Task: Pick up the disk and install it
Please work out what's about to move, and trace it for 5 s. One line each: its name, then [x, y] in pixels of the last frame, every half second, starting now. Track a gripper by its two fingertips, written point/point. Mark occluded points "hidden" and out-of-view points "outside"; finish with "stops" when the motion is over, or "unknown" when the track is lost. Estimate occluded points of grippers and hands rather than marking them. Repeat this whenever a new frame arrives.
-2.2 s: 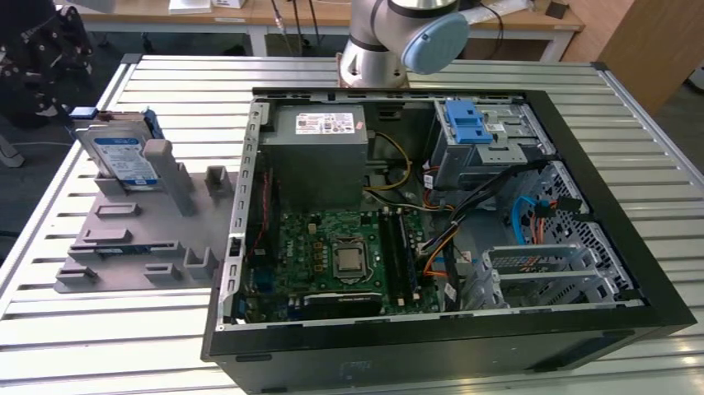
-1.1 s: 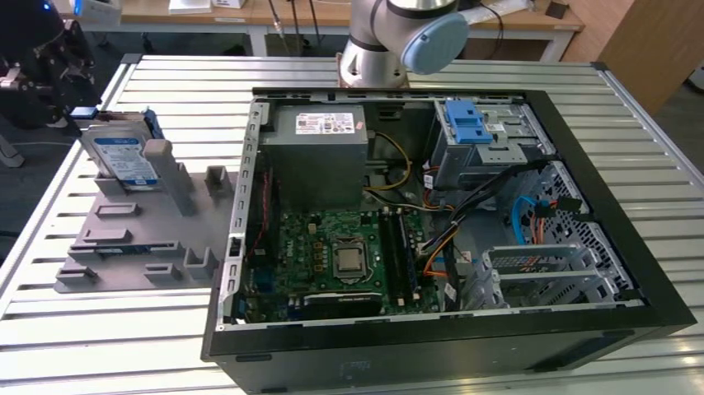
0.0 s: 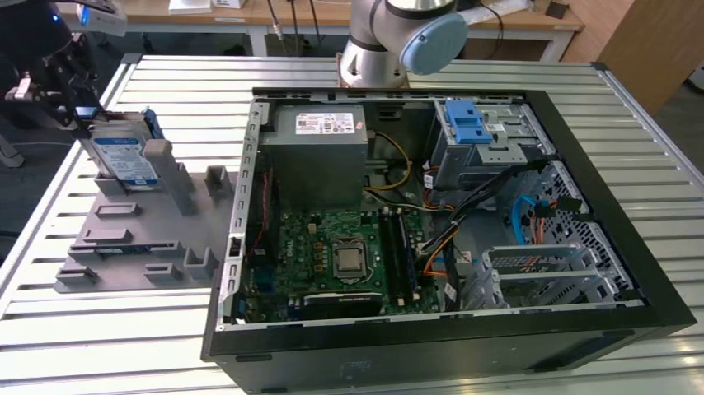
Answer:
gripper: [99, 119]/[86, 141] [101, 122]/[88, 144] [101, 124]/[89, 146] [101, 126]/[89, 148] [102, 127]/[90, 148] [100, 132]/[93, 145] stops

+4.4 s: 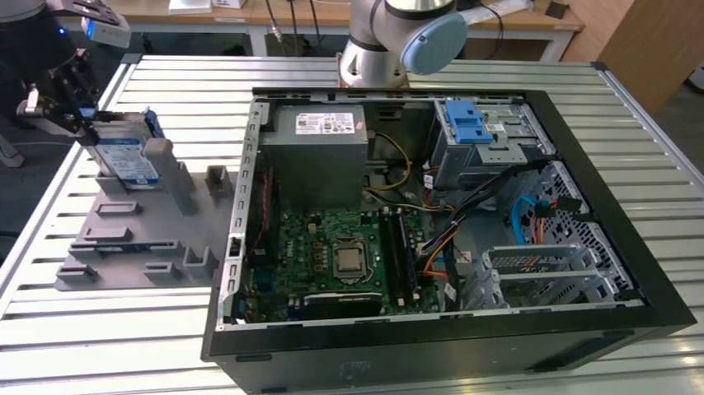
hard disk in blue caddy: [124, 153] [124, 152] [124, 151] [123, 150] [123, 148] [122, 147] [121, 144] [119, 141] [118, 138] [116, 136] [115, 133]
gripper: [100, 133]/[93, 146] [100, 133]/[93, 146] [99, 131]/[92, 145] [99, 130]/[92, 143] [98, 129]/[91, 142] [97, 128]/[89, 141] [95, 124]/[87, 138] [93, 121]/[85, 134] [91, 118]/[83, 131] [89, 115]/[81, 129] [88, 113]/[79, 126]

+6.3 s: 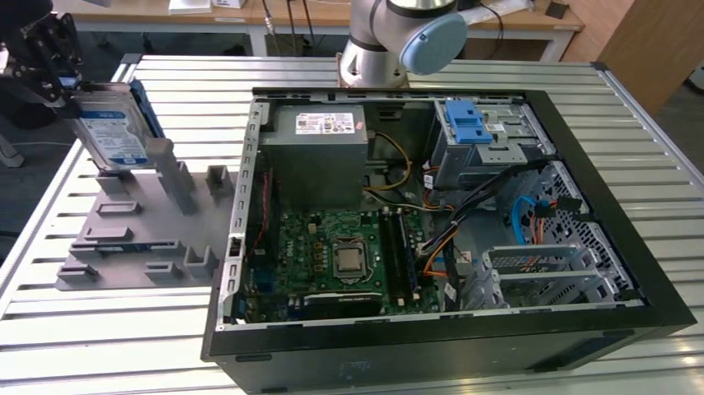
hard disk in blue caddy: [111, 127] [110, 125] [109, 123] [108, 121] [107, 119] [106, 117] [105, 115] [104, 112] [102, 109] [101, 106] [100, 103]
gripper: [83, 107]/[75, 120] [83, 106]/[75, 119] [80, 101]/[71, 115] [79, 99]/[70, 113] [78, 99]/[70, 112] [76, 96]/[67, 109] [74, 92]/[64, 105] [72, 88]/[62, 101] [70, 86]/[60, 99] [68, 83]/[59, 97] [67, 81]/[57, 94]

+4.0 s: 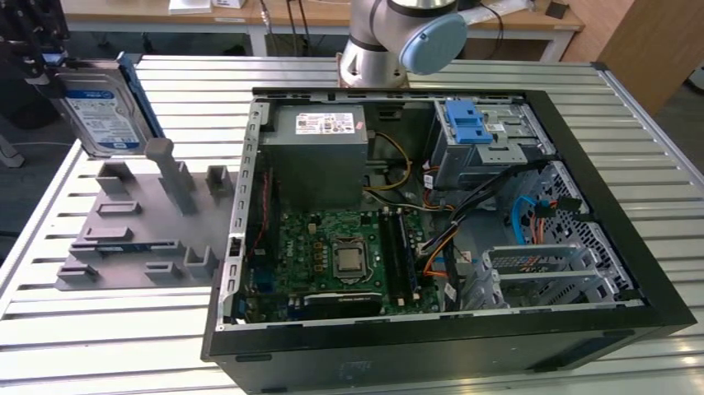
hard disk in blue caddy: [102, 109] [101, 106] [100, 103] [99, 100] [97, 98] [96, 95] [95, 92] [93, 89] [91, 84] [88, 79] [85, 73]
gripper: [70, 86]/[60, 99] [68, 83]/[59, 97] [67, 81]/[57, 94] [65, 79]/[56, 92] [63, 75]/[53, 88] [61, 72]/[51, 85] [59, 68]/[48, 81] [56, 64]/[46, 77] [53, 60]/[43, 73] [50, 55]/[39, 68] [47, 49]/[35, 62]

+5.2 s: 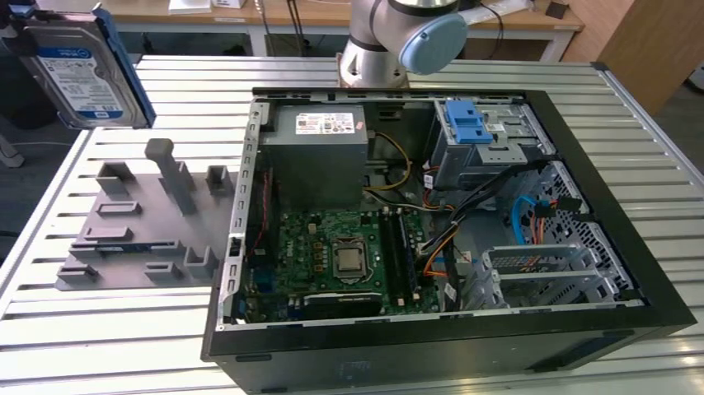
hard disk in blue caddy: [84, 70] [81, 65] [77, 58] [74, 52] [72, 46] [69, 42] [68, 44] [66, 47] [65, 49] [62, 43] [58, 37]
gripper: [45, 45]/[33, 58] [40, 37]/[28, 50] [35, 30]/[23, 43] [31, 23]/[18, 36] [27, 17]/[14, 30] [25, 14]/[12, 26] [23, 15]/[10, 28] [21, 17]/[7, 30] [19, 20]/[4, 33] [17, 17]/[2, 30] [11, 8]/outside

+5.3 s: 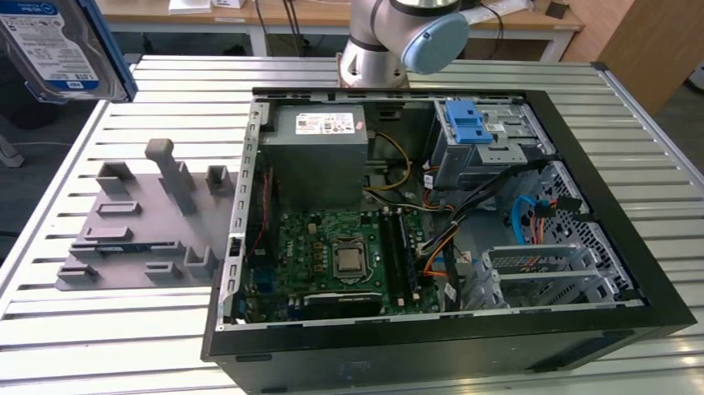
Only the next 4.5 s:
hard disk in blue caddy: [56, 33] [53, 27] [50, 28] [46, 33] [47, 36] [49, 40] [52, 42] [60, 44] [70, 46] [76, 47]
gripper: [6, 1]/outside outside outside outside outside outside outside [6, 9]/outside [16, 11]/[0, 25] [27, 12]/[11, 26]

